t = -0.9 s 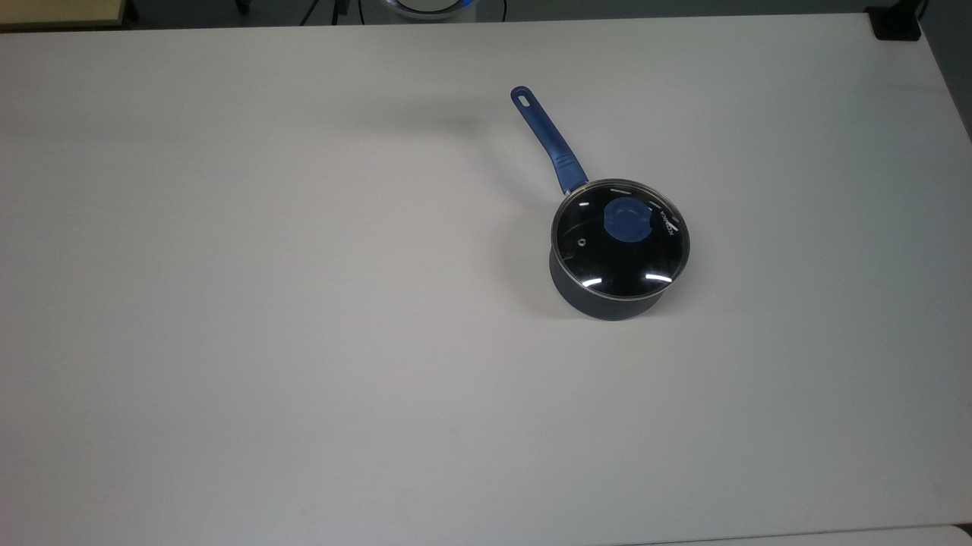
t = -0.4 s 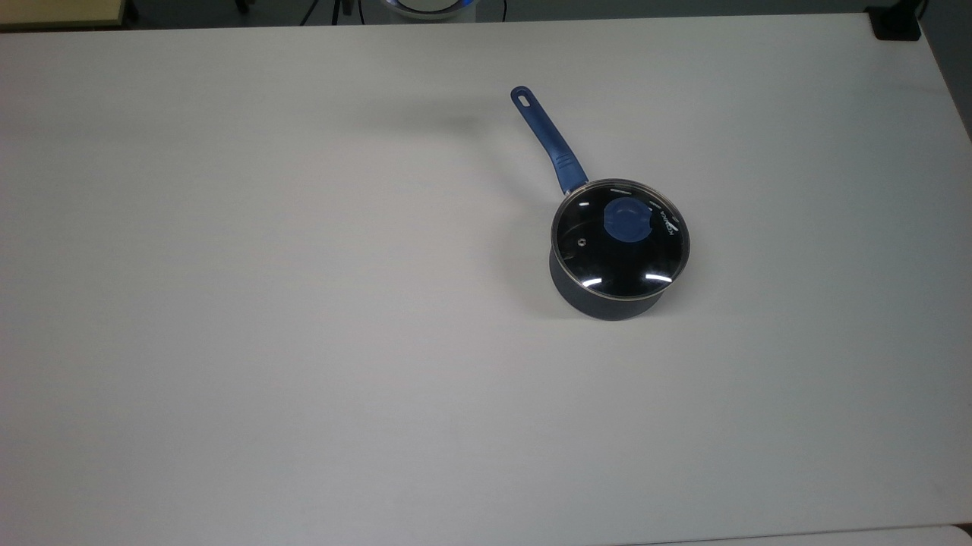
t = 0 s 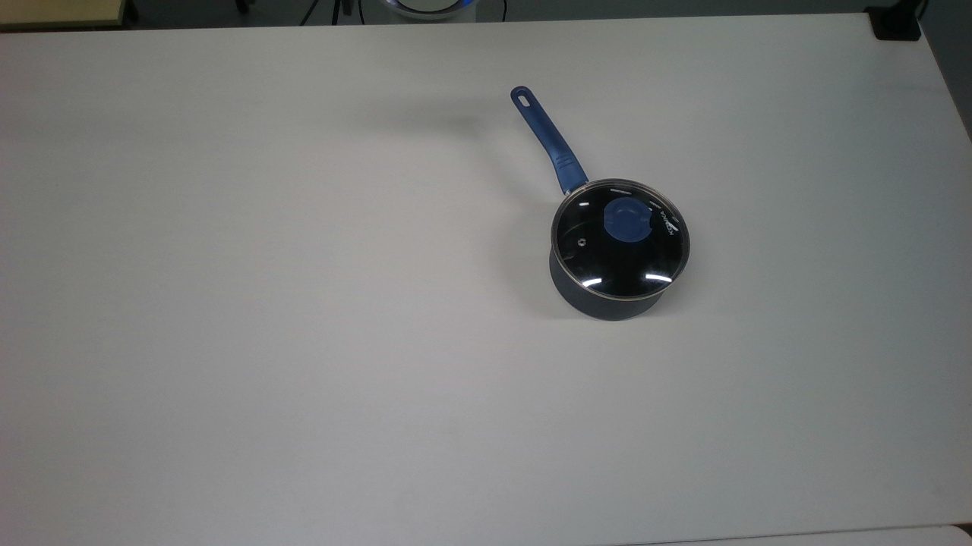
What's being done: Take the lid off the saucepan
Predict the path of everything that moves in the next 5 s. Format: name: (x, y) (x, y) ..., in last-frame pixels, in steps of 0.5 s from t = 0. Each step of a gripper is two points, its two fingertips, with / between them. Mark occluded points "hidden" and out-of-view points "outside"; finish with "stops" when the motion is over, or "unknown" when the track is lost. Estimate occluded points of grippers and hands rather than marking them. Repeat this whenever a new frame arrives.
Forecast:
glass lid with blue knob: (621, 238) (621, 238) (621, 238) (621, 238) (621, 238) (621, 238) (622, 239) (630, 230) (578, 197) (465, 169) (410, 184)
black two-finger gripper: outside outside (456, 127)/(544, 126) (514, 165)/(601, 166) (583, 214)/(668, 218) (592, 226)/(672, 233) (600, 233)/(661, 240) (605, 225)/(663, 231) (551, 193)/(604, 198) (440, 165)/(485, 170) (387, 184)/(426, 187)

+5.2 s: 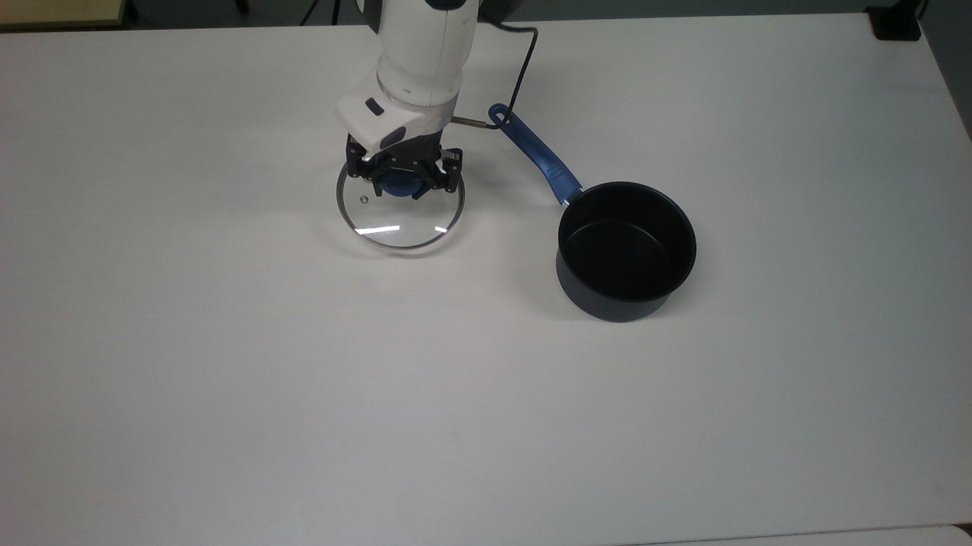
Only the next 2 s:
glass lid with blue knob: (401, 193) (380, 195) (370, 198) (360, 203) (360, 203)
black two-finger gripper: (378, 194)/(416, 197) (358, 194)/(394, 197) (325, 190)/(384, 198) (298, 125)/(376, 151) (290, 26)/(377, 59)

